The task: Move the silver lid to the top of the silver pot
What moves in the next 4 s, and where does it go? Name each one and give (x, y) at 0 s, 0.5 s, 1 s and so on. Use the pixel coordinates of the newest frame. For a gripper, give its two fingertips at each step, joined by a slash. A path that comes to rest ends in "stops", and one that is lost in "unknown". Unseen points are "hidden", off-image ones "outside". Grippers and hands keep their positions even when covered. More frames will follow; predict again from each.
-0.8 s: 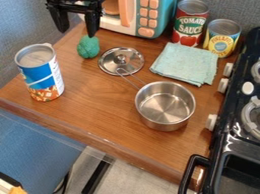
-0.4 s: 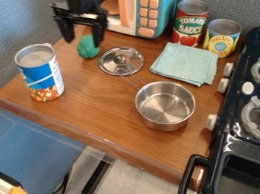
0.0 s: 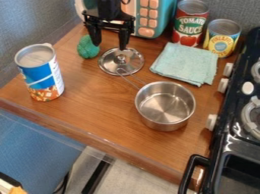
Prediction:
silver lid: (121, 61) (121, 61) (121, 61) (126, 54) (130, 47) (135, 40) (153, 46) (168, 58) (174, 62)
black robot gripper: (97, 45)/(122, 50) (102, 51)/(127, 56) (104, 58)/(128, 63) (113, 51)/(132, 55) (121, 43)/(136, 47) (129, 36)/(140, 38) (148, 44)/(158, 46) (163, 55)/(173, 58) (169, 56)/(181, 59)

